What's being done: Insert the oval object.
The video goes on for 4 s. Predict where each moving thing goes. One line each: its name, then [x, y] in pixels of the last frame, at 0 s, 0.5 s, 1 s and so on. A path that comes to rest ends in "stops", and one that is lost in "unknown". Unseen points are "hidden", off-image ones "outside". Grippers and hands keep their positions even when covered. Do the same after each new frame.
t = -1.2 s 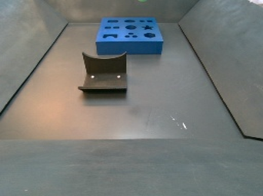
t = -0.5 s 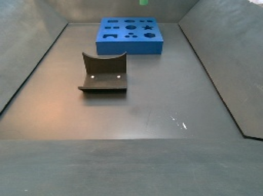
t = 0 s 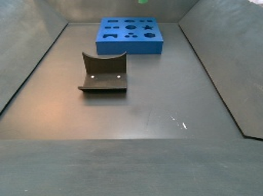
green oval peg: [143, 1] [135, 3] [132, 4] [132, 4] [132, 6] [132, 9] [131, 11] stops

